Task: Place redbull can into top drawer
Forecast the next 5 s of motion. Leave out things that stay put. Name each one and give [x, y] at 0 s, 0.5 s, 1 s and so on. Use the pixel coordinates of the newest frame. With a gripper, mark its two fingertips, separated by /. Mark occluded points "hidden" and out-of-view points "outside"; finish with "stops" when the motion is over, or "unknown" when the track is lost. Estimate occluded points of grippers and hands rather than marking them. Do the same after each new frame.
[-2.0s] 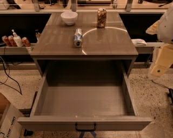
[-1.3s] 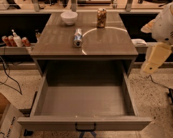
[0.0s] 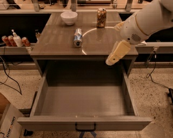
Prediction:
blue and silver Red Bull can: [78, 38] [78, 38] [78, 38] [78, 38] [78, 38] [78, 38] [78, 38] [78, 38] [78, 38] [76, 37] [70, 36]
robot gripper: [108, 63]/[115, 27] [106, 63]/[113, 27] [100, 61]/[109, 27] [91, 57]/[102, 26] [82, 53]/[95, 25] [78, 51]/[90, 25] [75, 49]/[87, 26] [73, 47]/[85, 27] [71, 47]/[84, 29] [71, 45]/[81, 32] [72, 43]/[77, 35]

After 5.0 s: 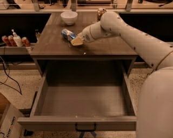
blue and silver Red Bull can: [70, 36] [70, 34] [69, 33] [70, 37] [72, 52] [73, 66] [73, 77] [74, 83] [74, 86] [74, 87] [75, 89]
robot gripper: [72, 43]/[77, 35] [72, 41]/[77, 33] [73, 40]/[78, 31] [75, 44]/[78, 34] [78, 60]/[80, 48] [80, 73]/[82, 61] [80, 83]/[82, 71] [80, 89]/[82, 78] [80, 92]/[82, 82] [79, 92]/[81, 82] [80, 94]/[82, 84]

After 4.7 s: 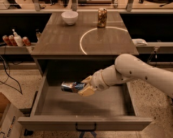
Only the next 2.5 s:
blue and silver Red Bull can: [74, 87] [75, 90] [77, 93] [79, 95] [79, 96] [79, 97]
robot gripper: [79, 93]/[81, 82] [80, 95]/[82, 85] [82, 97]/[85, 88] [83, 100]/[87, 90] [83, 103]/[88, 90] [83, 105]/[88, 90]

